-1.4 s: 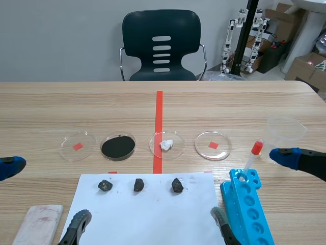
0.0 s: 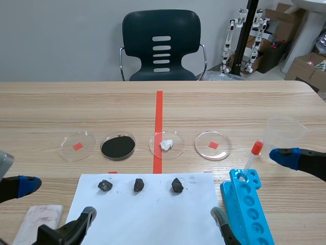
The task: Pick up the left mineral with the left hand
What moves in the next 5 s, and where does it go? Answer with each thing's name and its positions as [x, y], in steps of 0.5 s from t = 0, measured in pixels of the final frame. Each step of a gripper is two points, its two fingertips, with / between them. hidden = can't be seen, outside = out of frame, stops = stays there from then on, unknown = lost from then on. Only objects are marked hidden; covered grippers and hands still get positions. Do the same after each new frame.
robot's left gripper: [42, 188]/[90, 210] [52, 170]/[100, 170] [56, 174]/[103, 166] [69, 179]/[113, 172] [76, 179]/[120, 175] [78, 186]/[120, 182] [91, 187]/[113, 185] [98, 188]/[106, 188] [96, 186]/[109, 185] [90, 183]/[114, 180] [88, 187]/[113, 185]

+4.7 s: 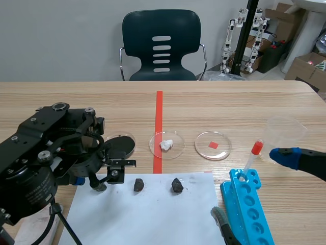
gray speckled mineral: [100, 185] [100, 185] [100, 185] hidden hidden hidden [94, 120] [94, 131] [92, 141] stops
robot's left gripper: [89, 182]/[114, 180] [94, 186]/[111, 185] [98, 184]/[107, 183] [99, 181]/[107, 181] [94, 168]/[101, 167] [74, 126]/[82, 126] [95, 120]/[103, 123] [91, 128]/[99, 132] [92, 140]/[99, 144] stops

